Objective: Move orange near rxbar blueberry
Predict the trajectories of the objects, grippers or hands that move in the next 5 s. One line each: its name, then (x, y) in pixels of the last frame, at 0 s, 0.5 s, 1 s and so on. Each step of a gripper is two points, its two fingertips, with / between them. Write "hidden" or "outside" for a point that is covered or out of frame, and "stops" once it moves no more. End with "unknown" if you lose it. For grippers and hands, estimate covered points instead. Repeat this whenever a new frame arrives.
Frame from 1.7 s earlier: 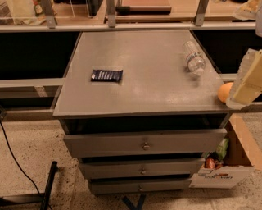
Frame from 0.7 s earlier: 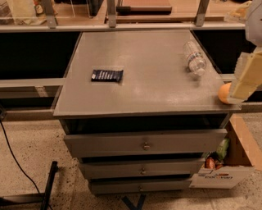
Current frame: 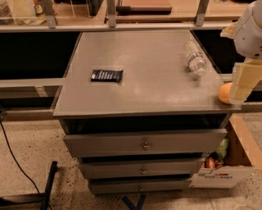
orange: (229, 93) (229, 93) (229, 93) (229, 93) (229, 93) (229, 93) (229, 93) (228, 92) (226, 92) (222, 88) (211, 76)
gripper with yellow fingers: (222, 34)/(236, 101) (221, 45)/(235, 105) (222, 53)/(233, 108) (228, 59)/(237, 111) (230, 64)/(238, 114) (230, 70)/(237, 114) (229, 78)/(234, 110) (227, 82)/(231, 104) (226, 82)/(229, 104) (222, 78)/(225, 100) (210, 65)/(215, 88)

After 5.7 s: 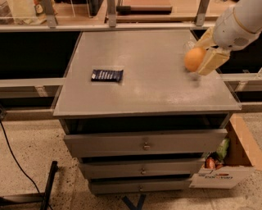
orange: (196, 59) (174, 57) (152, 55) (150, 55) (146, 56) (139, 57) (134, 57) (131, 60) (133, 64) (142, 70) (144, 72)
gripper with yellow fingers: (194, 48)/(201, 73) (172, 45)/(179, 70) (150, 42)/(157, 68) (148, 43)/(154, 69) (143, 44)/(149, 69) (137, 46)/(142, 70) (132, 46)/(138, 70) (129, 49)/(135, 72) (131, 52)/(138, 76) (139, 58)/(147, 81) (141, 60)/(149, 82)

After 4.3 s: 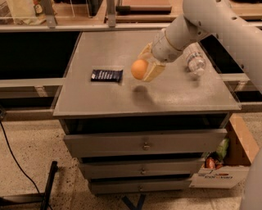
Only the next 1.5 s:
gripper with yellow fingers: (138, 57)/(146, 80) (140, 59)/(148, 82) (141, 57)/(149, 85) (140, 54)/(150, 87)

